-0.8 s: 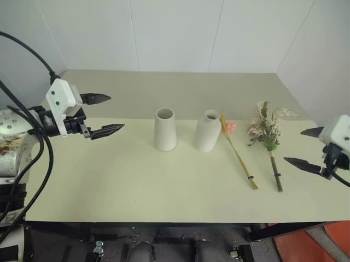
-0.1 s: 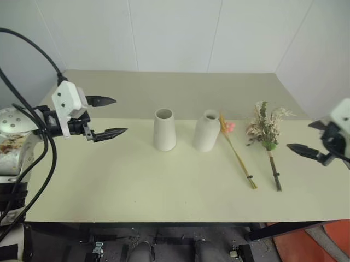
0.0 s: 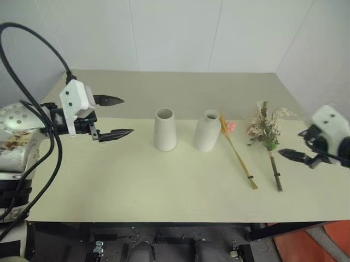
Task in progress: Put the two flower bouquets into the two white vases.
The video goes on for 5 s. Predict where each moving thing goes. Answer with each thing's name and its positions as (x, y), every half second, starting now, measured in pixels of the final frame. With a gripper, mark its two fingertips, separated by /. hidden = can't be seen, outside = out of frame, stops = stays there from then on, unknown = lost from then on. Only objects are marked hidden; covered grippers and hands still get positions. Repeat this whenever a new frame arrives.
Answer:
pink rose bouquet with white sprigs: (269, 138) (266, 136) (266, 136) (268, 68) (226, 14) (186, 17) (169, 32) (153, 70) (141, 83) (139, 81) (139, 81)
left gripper: (124, 101)/(134, 130) (148, 111)/(152, 141) (139, 113)/(145, 141) (114, 110)/(124, 136) (96, 112)/(109, 136) (92, 113)/(107, 137) (90, 110)/(105, 135) (91, 109)/(106, 134) (96, 110)/(109, 135) (106, 115)/(117, 142) (119, 123)/(126, 153)
right gripper: (297, 134)/(278, 151) (277, 123)/(263, 146) (270, 137)/(264, 150) (264, 85)/(260, 89) (218, 36)/(213, 36) (179, 42)/(173, 41) (162, 63)/(156, 63) (160, 96)/(144, 106) (167, 113)/(153, 134) (192, 118)/(181, 140) (221, 127)/(211, 146)

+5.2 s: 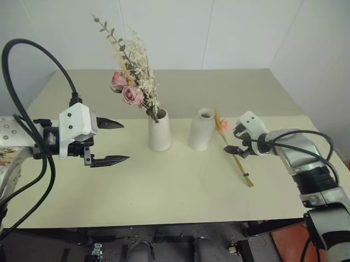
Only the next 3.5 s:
wheat bouquet with pink flowers: (231, 146) (232, 140) (239, 96) (246, 32) (225, 50) (220, 62) (215, 73) (212, 80)
right gripper: (233, 130)/(224, 148) (228, 127)/(225, 142) (236, 94)/(234, 97) (243, 36)/(238, 35) (220, 64)/(216, 63) (232, 85)/(223, 92) (248, 111)/(234, 126) (259, 130)/(243, 151)

